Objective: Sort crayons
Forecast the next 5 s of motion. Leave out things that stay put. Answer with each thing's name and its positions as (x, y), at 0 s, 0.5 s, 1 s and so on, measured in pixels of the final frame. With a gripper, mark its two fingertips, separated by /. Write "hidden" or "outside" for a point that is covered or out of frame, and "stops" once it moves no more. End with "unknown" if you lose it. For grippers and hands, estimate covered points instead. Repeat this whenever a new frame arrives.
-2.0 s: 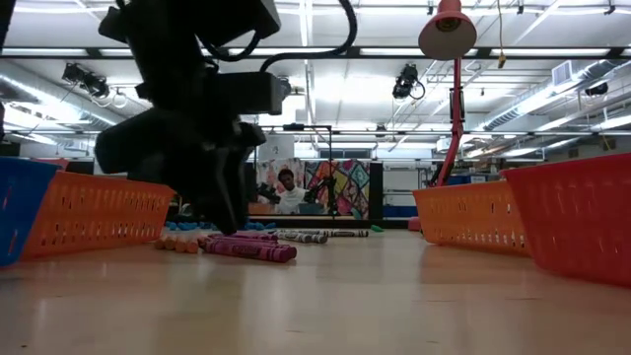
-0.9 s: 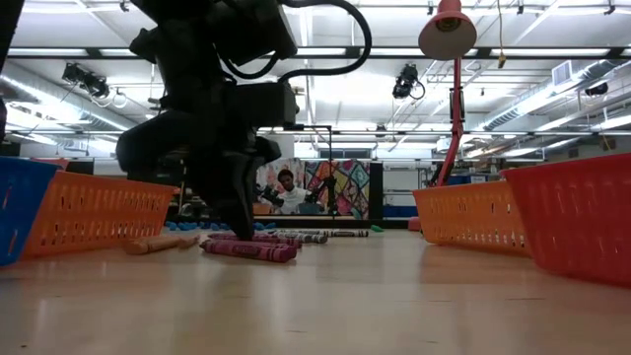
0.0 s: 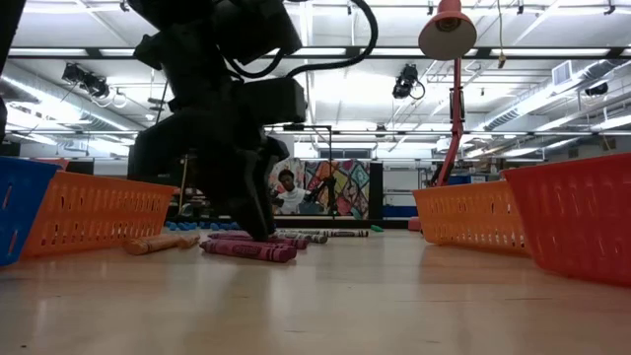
purple crayon: (259, 242) (257, 242) (257, 242) (240, 209) (217, 147) (136, 128) (101, 111) (82, 99) hidden hidden hidden
robot's left gripper: (271, 234)/(263, 238) (266, 257)/(261, 260) (264, 253)/(262, 255) (250, 211)/(248, 211) (228, 151)/(225, 150) (143, 136)/(138, 135) (106, 112)/(100, 111) (91, 105)/(84, 104) (67, 148)/(59, 148) (55, 207)/(46, 208) (59, 227)/(31, 230)

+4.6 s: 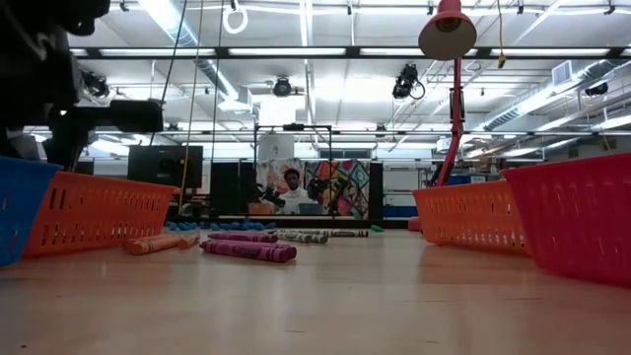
orange plastic basket: (91, 213) (91, 213) (91, 213) (91, 213) (91, 213) (91, 213) (88, 213) (77, 213) stops
robot's left gripper: (52, 217)/(43, 218) (61, 226)/(31, 230) (102, 168)/(75, 172) (201, 146)/(180, 153) (253, 165)/(237, 167) (263, 210)/(250, 216) (258, 221)/(245, 226) (236, 243)/(228, 246) (241, 233)/(234, 235) (253, 224)/(238, 232) (242, 238)/(225, 246)
robot's right gripper: outside outside outside outside outside/(383, 6) (380, 6)/(389, 13) stops

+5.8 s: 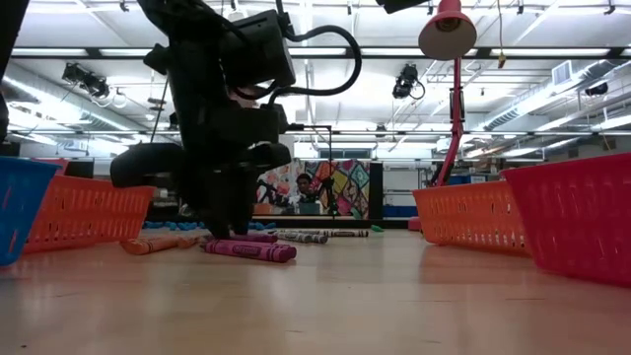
purple crayon: (236, 238) (234, 236) (234, 207) (195, 142) (133, 106) hidden hidden hidden hidden hidden hidden
robot's left gripper: (236, 245)/(219, 250) (232, 247)/(229, 247) (244, 213)/(240, 214) (213, 134)/(207, 134) (87, 131)/(79, 131) (51, 187)/(42, 188) (53, 211)/(22, 216) (130, 149)/(109, 156) (223, 139)/(207, 147) (261, 194)/(248, 202) (258, 225)/(247, 231)

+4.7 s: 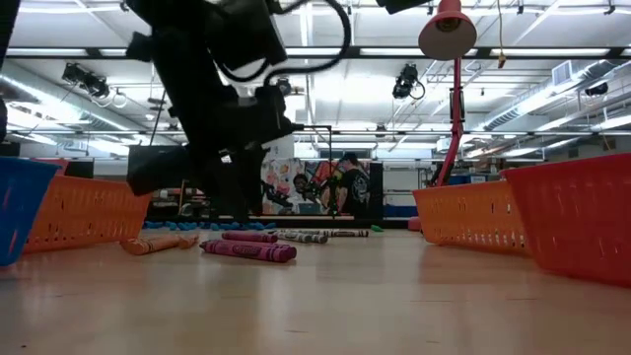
purple crayon: (249, 237) (248, 237) (246, 237) (243, 233) (236, 210) (187, 177) (109, 137) (75, 155) hidden hidden hidden
robot's left gripper: (259, 217)/(247, 225) (256, 227)/(244, 233) (252, 241)/(240, 247) (238, 252)/(236, 253) (239, 223)/(235, 225) (208, 164)/(204, 165) (114, 138)/(108, 139) (79, 154)/(71, 154) (65, 204)/(52, 206) (124, 158)/(96, 166) (210, 161)/(194, 170)

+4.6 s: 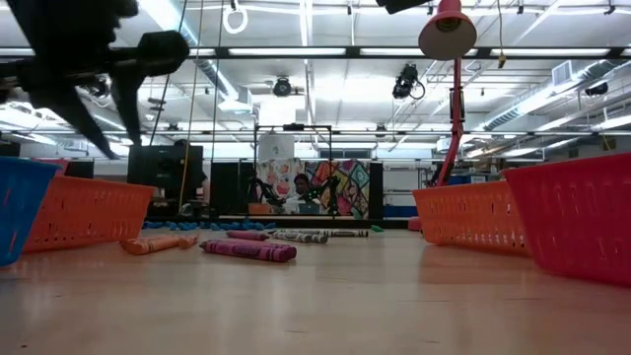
gray crayon: (301, 238) (301, 238) (301, 238) (301, 238) (301, 238) (301, 238) (301, 238) (301, 238) (301, 238) (307, 237) (318, 236)
orange plastic basket: (77, 213) (78, 212) (86, 212) (94, 213) stops
robot's left gripper: (140, 149)/(115, 157) (218, 177)/(202, 185) (249, 214)/(237, 222) (229, 198)/(214, 205) (224, 162)/(211, 168) (224, 105)/(218, 105) (204, 110)/(197, 110) (201, 115)/(195, 114) stops
robot's right gripper: (380, 5)/(389, 12) (378, 5)/(388, 12) (379, 7)/(388, 14) (381, 9)/(390, 16) (350, 72)/(361, 74) (275, 103)/(289, 111) (238, 168)/(254, 170) (306, 213)/(318, 210) (299, 216)/(312, 214) (298, 233)/(312, 231) (306, 242)/(318, 241)

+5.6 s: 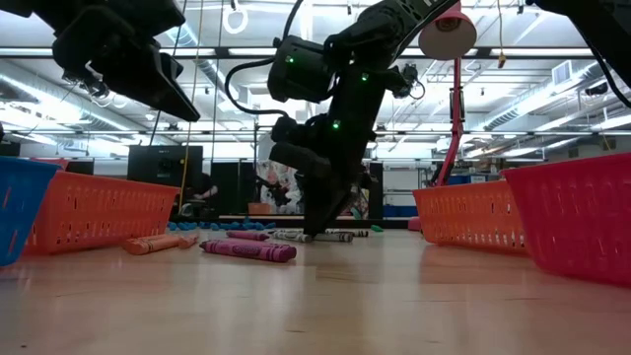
gray crayon: (321, 237) (328, 226) (333, 183) (372, 141) (461, 73) (543, 23) hidden hidden hidden hidden hidden
robot's left gripper: (198, 118)/(193, 117) (194, 123)/(188, 123) (190, 127)/(184, 127) (190, 127)/(184, 127) (189, 128)/(184, 128) (186, 131)/(181, 131) stops
robot's right gripper: (314, 243)/(315, 243) (317, 225)/(319, 225) (322, 185)/(324, 185) (362, 165)/(364, 165) (429, 73)/(430, 75) outside outside outside (468, 115)/(478, 121) (333, 128)/(343, 134) (283, 142)/(293, 147)

